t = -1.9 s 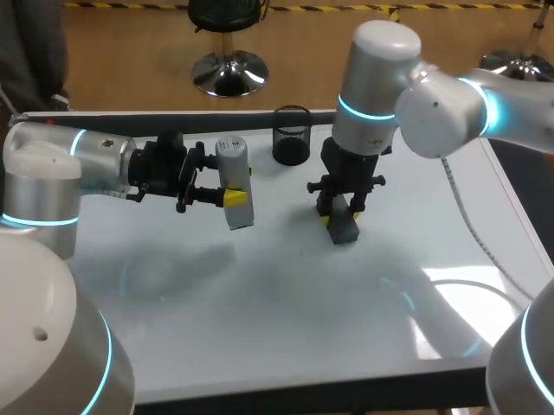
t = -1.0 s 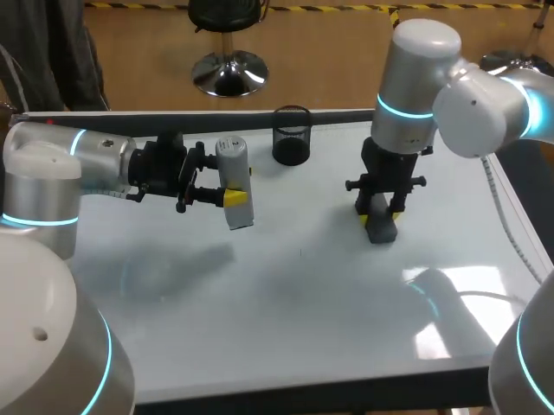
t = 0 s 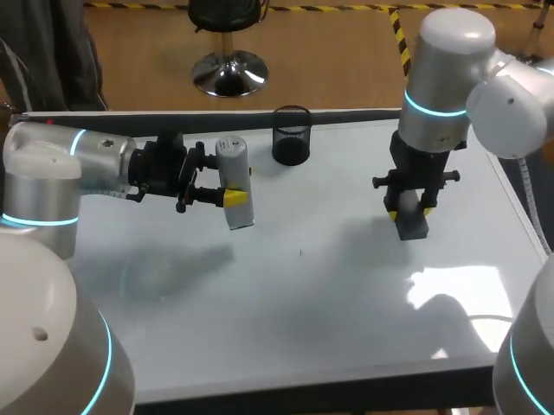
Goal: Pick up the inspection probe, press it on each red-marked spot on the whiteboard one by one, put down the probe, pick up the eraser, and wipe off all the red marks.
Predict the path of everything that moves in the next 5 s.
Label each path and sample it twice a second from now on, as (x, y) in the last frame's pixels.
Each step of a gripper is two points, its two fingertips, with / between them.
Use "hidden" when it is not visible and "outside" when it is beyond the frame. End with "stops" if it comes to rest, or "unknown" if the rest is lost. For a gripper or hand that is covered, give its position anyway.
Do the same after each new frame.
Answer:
dark gray eraser: (409, 213) (425, 213) (438, 217) (440, 223) stops
robot's right gripper: (394, 219)/(417, 217) (410, 219)/(433, 217) (422, 225)/(445, 222) (424, 231)/(447, 229) (428, 234)/(450, 232) (419, 228)/(460, 224) (416, 214)/(461, 213) (412, 204)/(458, 203) stops

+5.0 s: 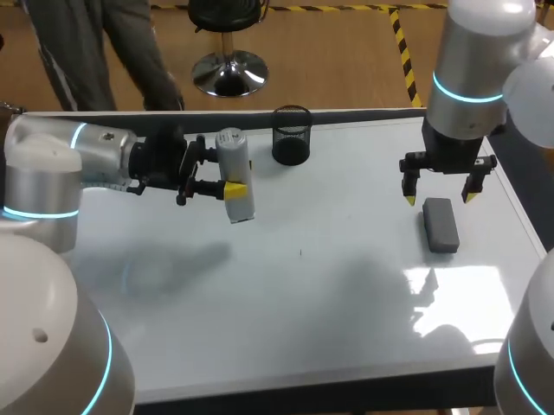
gray inspection probe: (235, 176) (239, 156) (243, 134) (248, 114) (259, 94) (274, 77) (284, 69) (281, 70) (288, 74) (294, 78) (292, 83)
robot's left gripper: (252, 164)/(248, 185) (255, 146)/(250, 166) (260, 125)/(254, 145) (263, 103)/(257, 122) (275, 84)/(268, 102) (292, 67)/(285, 84) (302, 60)/(294, 77) (297, 64)/(288, 80) (305, 67)/(296, 82) (311, 70)/(303, 84) (307, 75)/(299, 89)

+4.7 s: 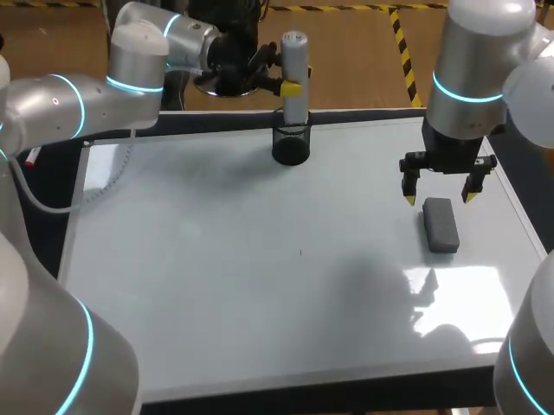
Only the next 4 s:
gray inspection probe: (295, 79) (291, 85) (287, 91) (285, 99) (287, 107) (286, 112) (285, 116) stops
robot's left gripper: (311, 71)/(302, 86) (306, 77)/(297, 91) (302, 83)/(293, 97) (302, 92)/(293, 106) (302, 101)/(294, 115) (300, 105)/(292, 119) (299, 107)/(291, 121) (303, 101)/(290, 123) (297, 92)/(283, 114)

